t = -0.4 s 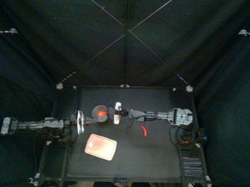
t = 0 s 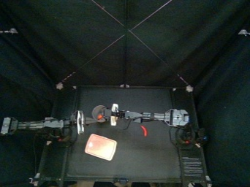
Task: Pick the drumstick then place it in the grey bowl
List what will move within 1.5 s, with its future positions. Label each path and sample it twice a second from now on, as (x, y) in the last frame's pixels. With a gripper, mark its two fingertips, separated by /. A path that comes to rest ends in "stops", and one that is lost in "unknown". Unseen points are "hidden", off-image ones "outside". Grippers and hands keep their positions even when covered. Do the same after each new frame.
right gripper: (103, 119)/(103, 110) (110, 119)/(111, 112) (124, 125)/(125, 118) (132, 125)/(133, 118)

